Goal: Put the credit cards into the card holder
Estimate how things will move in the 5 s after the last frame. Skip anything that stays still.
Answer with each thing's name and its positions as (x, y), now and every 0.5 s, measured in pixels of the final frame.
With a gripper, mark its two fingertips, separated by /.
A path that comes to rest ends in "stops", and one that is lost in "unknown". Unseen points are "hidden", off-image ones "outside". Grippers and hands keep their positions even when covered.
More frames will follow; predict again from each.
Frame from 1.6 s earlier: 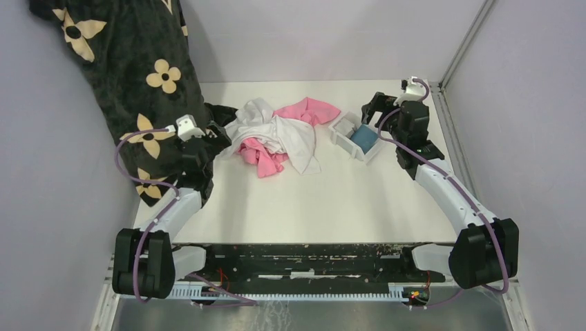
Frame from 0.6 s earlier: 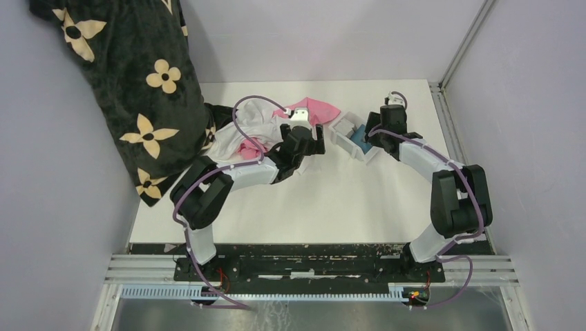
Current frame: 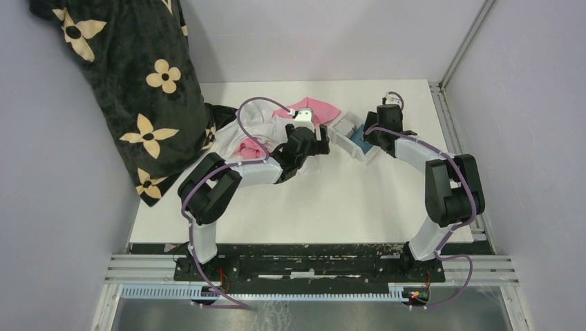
blue card holder: (363, 138) (359, 137) (354, 136) (351, 134) (339, 151) hidden hidden hidden (321, 189) stops
robot's left gripper: (306, 138)/(327, 139) (306, 141)/(327, 142) (304, 146)/(324, 146) (301, 145)/(321, 143) (290, 151)/(310, 147) (275, 173)/(293, 165) (259, 181)/(275, 169) (261, 180)/(278, 169) (292, 170)/(308, 166) (302, 176)/(314, 174) (308, 178)/(315, 177)
robot's right gripper: (364, 135)/(379, 139) (366, 130)/(378, 135) (365, 135)/(365, 135) (356, 130)/(356, 130) (345, 140)/(345, 140) (335, 174)/(335, 174) (317, 197)/(317, 197) (308, 198)/(326, 190) (341, 182)/(349, 183) (345, 187)/(347, 188) (341, 184)/(342, 185)

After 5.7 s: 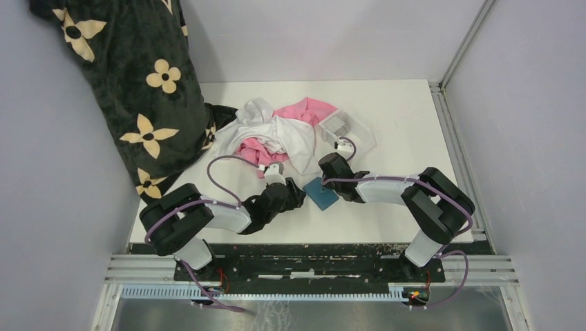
blue card holder: (320, 193) (321, 194) (321, 195) (320, 195) hidden hidden hidden (320, 187) (323, 185) (326, 183) (334, 179)
robot's left gripper: (295, 194)/(304, 193) (303, 197)/(314, 196) (306, 196)/(312, 194) (307, 195)/(312, 193) (308, 195)/(313, 192) (306, 194)/(311, 192) (302, 192)/(309, 189) (300, 187)/(308, 182) (303, 183)/(310, 179) (308, 183)/(315, 179) (316, 179)/(324, 175)
robot's right gripper: (325, 177)/(332, 178) (327, 182)/(340, 180) (325, 187)/(339, 183) (320, 191)/(335, 186) (317, 194)/(332, 188) (317, 189)/(332, 183) (316, 187)/(331, 180) (315, 184)/(330, 178) (319, 181)/(333, 176) (322, 180)/(337, 175) (329, 177)/(338, 174)

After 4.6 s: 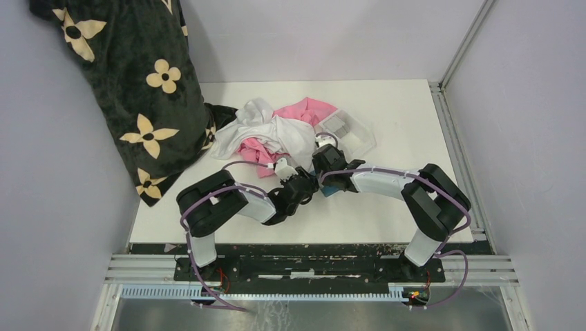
blue card holder: (328, 181) (336, 179) (341, 178) (343, 177) (343, 176) (343, 176) (343, 176) (336, 176) (327, 176) (321, 176) (317, 176)
robot's left gripper: (310, 182)/(318, 178) (318, 177)/(325, 174) (324, 174)/(330, 171) (327, 172)/(327, 171) (327, 171)/(327, 171) (326, 172)/(327, 171) (326, 172)/(326, 172) (324, 172)/(324, 172) (312, 172)/(312, 172) (296, 174)/(299, 171) (281, 180)/(289, 175)
robot's right gripper: (324, 179)/(337, 175) (332, 177)/(340, 174) (339, 175)/(341, 174) (338, 172)/(348, 169) (338, 177)/(353, 172) (340, 172)/(353, 169) (343, 170)/(348, 169) (350, 168)/(351, 168) (353, 168)/(353, 168) (352, 174)/(354, 174) (347, 156)/(355, 156)

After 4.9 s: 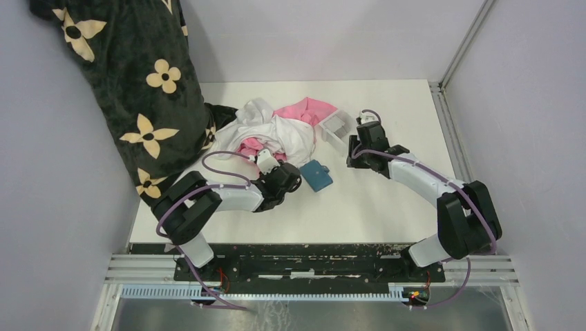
robot's left gripper: (282, 179)/(290, 174) (285, 169)/(293, 166) (285, 164)/(291, 162) (293, 165)/(297, 163) (292, 167)/(297, 166) (282, 182)/(290, 178) (289, 184)/(297, 180) (292, 182)/(299, 177) (292, 181)/(299, 177) (294, 172)/(301, 168) (310, 148)/(317, 143)
robot's right gripper: (348, 161)/(356, 161) (338, 168)/(340, 168) (333, 183)/(333, 183) (331, 187)/(331, 187) (332, 185)/(332, 185) (337, 177)/(343, 176) (334, 126)/(344, 124) (335, 117)/(346, 115) (336, 115)/(346, 114) (334, 117)/(344, 117) (335, 118)/(343, 118)

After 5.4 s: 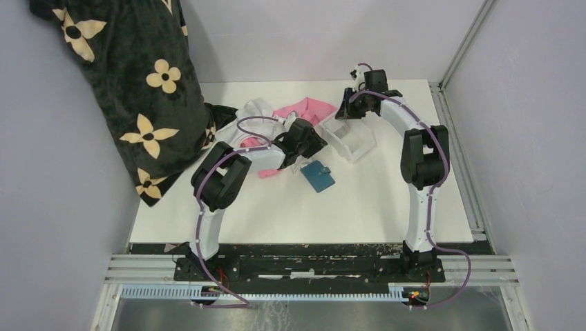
black credit card: hidden hidden (345, 124) (347, 138) (348, 152) (345, 180) (339, 191) (338, 191) (327, 183) (312, 172) (309, 163)
robot's left gripper: (320, 148)/(325, 143) (321, 147)/(327, 142) (322, 146)/(328, 141) (316, 149)/(322, 144) (314, 147)/(320, 145) (329, 172)/(334, 173) (333, 180)/(337, 184) (333, 190)/(334, 191) (334, 187)/(334, 187) (310, 176)/(310, 176) (307, 165)/(307, 165)
robot's right gripper: (337, 117)/(340, 117) (339, 118)/(341, 118) (341, 117)/(341, 117) (353, 116)/(353, 116) (358, 134)/(358, 134) (352, 174)/(352, 174) (345, 181)/(345, 181) (342, 178)/(342, 178) (342, 172)/(351, 171) (342, 163)/(363, 159) (330, 129)/(346, 128)

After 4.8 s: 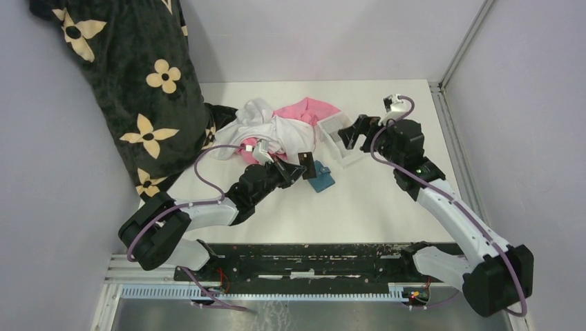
black credit card: (307, 165) (312, 161) (317, 159) (319, 160) (317, 166) (317, 173) (324, 174) (330, 174) (334, 173) stops
robot's left gripper: (305, 167)/(305, 167) (310, 163)/(310, 163) (315, 162)/(315, 162) (317, 160)/(317, 160) (304, 173)/(306, 170) (304, 178)/(305, 177) (304, 182)/(305, 181) (306, 183)/(306, 182) (308, 180)/(309, 179) stops
robot's right gripper: (339, 131)/(361, 130) (324, 142)/(336, 142) (319, 151)/(327, 152) (318, 155)/(318, 155) (318, 164)/(318, 164) (316, 172)/(316, 172) (323, 170)/(323, 170) (328, 167)/(328, 167) (331, 161)/(331, 161) (336, 161)/(336, 161) (334, 164)/(334, 164)

